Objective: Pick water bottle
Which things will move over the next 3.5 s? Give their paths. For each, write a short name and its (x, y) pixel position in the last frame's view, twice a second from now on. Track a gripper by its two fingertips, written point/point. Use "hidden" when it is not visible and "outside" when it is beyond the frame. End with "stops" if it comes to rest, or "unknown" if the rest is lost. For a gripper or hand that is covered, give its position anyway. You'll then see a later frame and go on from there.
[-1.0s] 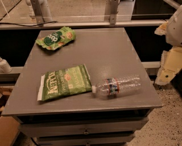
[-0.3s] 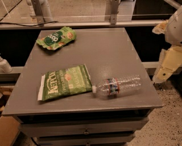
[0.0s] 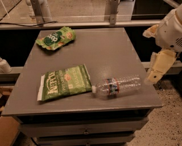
robot gripper: (147, 82)/(144, 34) (134, 91)/(131, 44) (123, 102)/(120, 54) (118, 106)/(115, 60) (114, 109)/(112, 64) (113, 103)/(112, 71) (112, 97)/(112, 76) (113, 96)/(113, 76)

